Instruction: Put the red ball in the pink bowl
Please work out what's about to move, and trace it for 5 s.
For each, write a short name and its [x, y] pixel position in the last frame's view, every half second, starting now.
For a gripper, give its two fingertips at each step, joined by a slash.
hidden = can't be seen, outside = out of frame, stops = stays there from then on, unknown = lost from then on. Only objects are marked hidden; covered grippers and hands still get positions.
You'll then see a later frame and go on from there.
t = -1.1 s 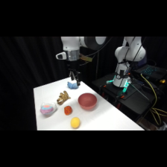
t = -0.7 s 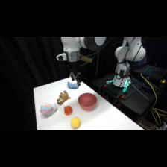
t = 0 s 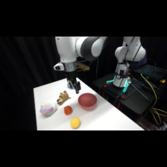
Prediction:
red ball: [68, 110] [68, 110] [68, 110] [68, 110] [67, 111] [66, 112] [65, 113] [67, 108] [73, 103] [81, 99] [88, 95]
robot gripper: [78, 93]/[71, 88] [75, 102]/[69, 95] [74, 107]/[68, 101] [75, 111]/[69, 104] [74, 113]/[69, 106] [71, 114]/[66, 108] [67, 114]/[64, 110] [68, 109]/[66, 105] [74, 104]/[72, 101] [82, 100]/[79, 97] [90, 96]/[86, 93]

